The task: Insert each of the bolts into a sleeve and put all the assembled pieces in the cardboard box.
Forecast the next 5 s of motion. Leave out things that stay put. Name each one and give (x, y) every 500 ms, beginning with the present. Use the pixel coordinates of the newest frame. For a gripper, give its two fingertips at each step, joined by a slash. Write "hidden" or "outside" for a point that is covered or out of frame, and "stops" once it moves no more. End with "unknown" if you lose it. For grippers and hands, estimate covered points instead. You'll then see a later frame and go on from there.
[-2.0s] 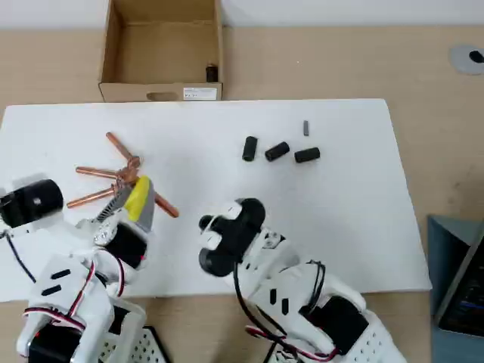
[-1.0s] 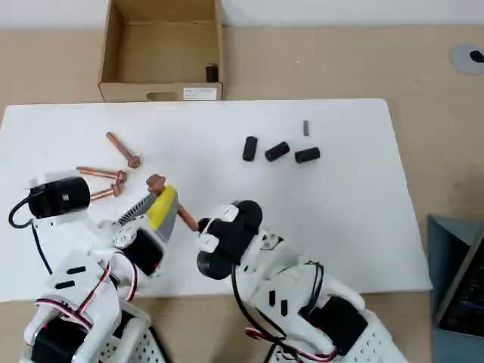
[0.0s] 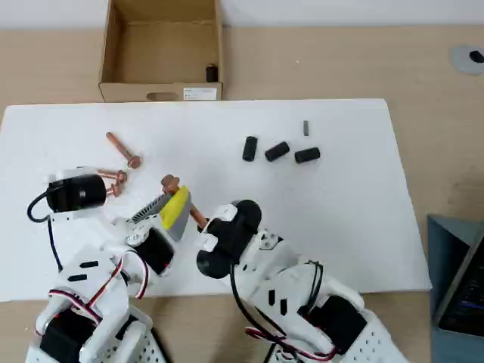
copper bolt: (188, 205) (197, 221) (201, 231) (216, 234) hidden hidden hidden hidden hidden hidden hidden
left gripper: (170, 193)/(185, 186) (181, 213)/(196, 207) (177, 220)/(197, 217) (164, 213)/(194, 212) (143, 214)/(166, 214) (121, 215)/(138, 216) (104, 216)/(115, 216) stops
right gripper: (206, 237)/(218, 225) (205, 238)/(217, 226) (203, 240)/(215, 228) (208, 229)/(220, 218) (220, 189)/(233, 179) (231, 149)/(246, 140) (234, 107)/(249, 99) (203, 66)/(216, 58) (192, 80)/(205, 70) (191, 87)/(205, 72) (192, 88)/(209, 71)

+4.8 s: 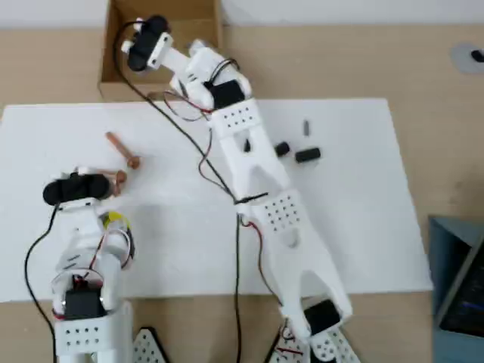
right gripper: (191, 88)/(207, 71) (194, 88)/(212, 71) (206, 94)/(223, 80) (246, 111)/(260, 96) (286, 129)/(296, 112) (305, 148)/(309, 128) (311, 161)/(312, 139) (310, 163)/(310, 144) (309, 162)/(308, 146) (308, 160)/(306, 147) (301, 144)/(300, 130)

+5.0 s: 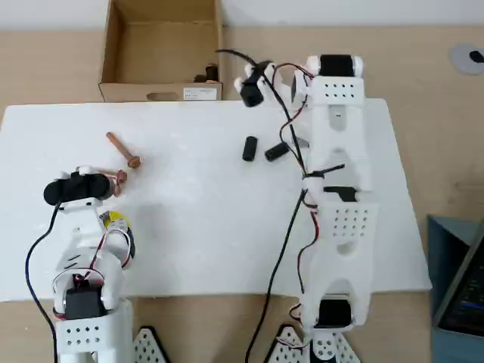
left gripper: (104, 214)/(114, 213) (104, 214)/(114, 213) (104, 216)/(114, 216) (92, 203)/(103, 202) (82, 189)/(92, 189) (77, 178)/(86, 185) (75, 175)/(85, 187) (82, 179)/(89, 197) (93, 181)/(99, 197) (100, 185)/(107, 201) (104, 187)/(110, 200)
right gripper: (301, 144)/(300, 130) (313, 143)/(318, 129) (330, 160)/(344, 151) (351, 188)/(366, 184) (369, 210)/(386, 211) (375, 211)/(392, 213) stops

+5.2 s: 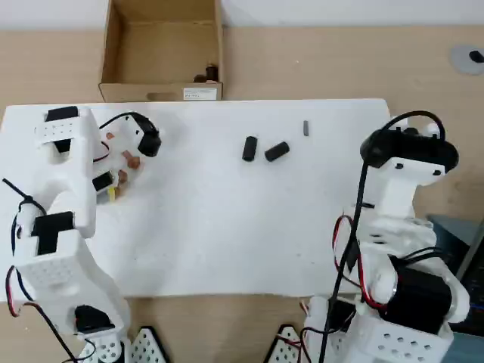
copper bolt: (95, 197) hidden hidden (116, 180) (152, 178) (177, 178) (195, 192) (200, 201) (195, 199) (201, 201) (213, 212)
left gripper: (106, 188)/(110, 199) (93, 173)/(100, 182) (83, 185)/(93, 190) (108, 172)/(122, 168) (136, 168)/(150, 160) (157, 170)/(173, 161) (175, 180)/(191, 173) (183, 189)/(198, 183) (176, 186)/(192, 180) (183, 189)/(199, 183) (195, 200)/(212, 202)
right gripper: (375, 211)/(392, 213) (368, 206)/(385, 206) (366, 213)/(383, 213) (329, 209)/(345, 205) (259, 216)/(273, 207) (227, 226)/(240, 215) (217, 231)/(230, 219) stops

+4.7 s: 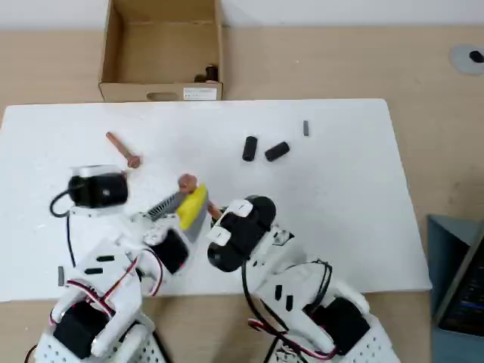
copper bolt: (205, 203) (219, 218) (229, 228) (235, 231) hidden hidden hidden hidden hidden hidden hidden
left gripper: (188, 191)/(204, 185) (199, 206)/(217, 213) (190, 207)/(215, 216) (137, 188)/(153, 189) (98, 208)/(108, 207) (89, 212)/(100, 211) stops
right gripper: (219, 230)/(231, 218) (219, 230)/(231, 218) (219, 231)/(231, 219) (222, 230)/(234, 218) (261, 214)/(275, 204) (242, 137)/(257, 128) (204, 82)/(219, 74) (181, 68)/(194, 58) (169, 81)/(180, 70) (159, 95)/(172, 81) (160, 93)/(178, 74)

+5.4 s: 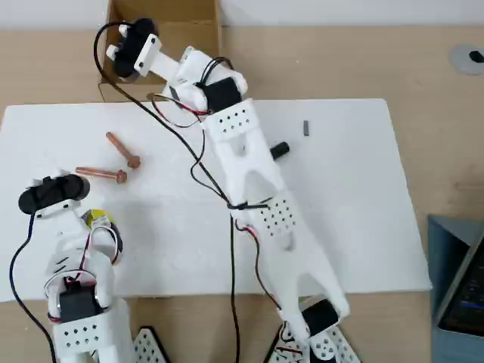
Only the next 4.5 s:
black sleeve: (277, 151) hidden hidden hidden hidden hidden hidden hidden (285, 163) (283, 161)
right gripper: (166, 94)/(183, 76) (189, 103)/(209, 91) (212, 113)/(235, 105) (224, 122)/(248, 118) (228, 132)/(254, 131) (233, 142)/(260, 143) (234, 146)/(262, 147) (232, 150)/(261, 151) stops

